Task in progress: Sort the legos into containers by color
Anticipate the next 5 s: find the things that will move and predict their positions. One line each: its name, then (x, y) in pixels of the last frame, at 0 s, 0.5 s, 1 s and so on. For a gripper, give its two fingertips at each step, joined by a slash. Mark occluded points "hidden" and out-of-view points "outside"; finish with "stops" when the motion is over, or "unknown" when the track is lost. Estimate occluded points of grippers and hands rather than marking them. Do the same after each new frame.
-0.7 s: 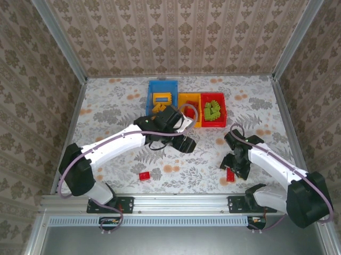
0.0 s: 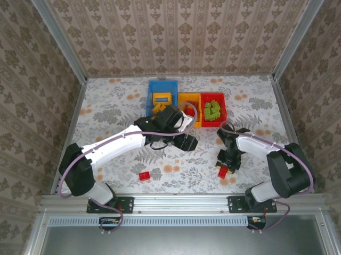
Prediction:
long red lego brick: (223, 172) (209, 149) (195, 127) (184, 109) (184, 109) (184, 109) (184, 109) (184, 109) hidden hidden hidden
short red lego brick: (144, 176) (144, 176) (144, 176) (144, 176) (144, 176) (144, 176) (144, 176) (144, 175) (169, 137) (186, 114) (189, 114)
robot's left gripper: (185, 140)/(195, 145) (169, 116)/(181, 118) (165, 108)/(177, 109) (158, 116)/(171, 116) (134, 160)/(149, 158) (137, 182)/(147, 168) (143, 182)/(149, 167) (143, 177)/(145, 171) (177, 114)/(182, 110) (192, 114)/(197, 113) (189, 115)/(199, 113)
robot's right gripper: (220, 168)/(227, 172) (203, 128)/(207, 130) (186, 98)/(190, 100) (188, 105)/(197, 107) (167, 148)/(176, 142) (165, 157)/(173, 148) (166, 158)/(174, 149) (169, 155)/(177, 146) (210, 114)/(224, 114) (218, 112)/(232, 115) (218, 113)/(232, 116)

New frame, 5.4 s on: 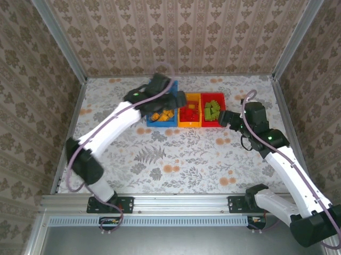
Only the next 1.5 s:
robot's left gripper: (163, 106)/(182, 101) (91, 136)/(113, 132) (87, 141)/(106, 136) (99, 126)/(117, 123)
robot's right gripper: (223, 114)/(243, 118) (248, 130)/(269, 135) (239, 121)/(257, 125) (232, 119)/(250, 122)

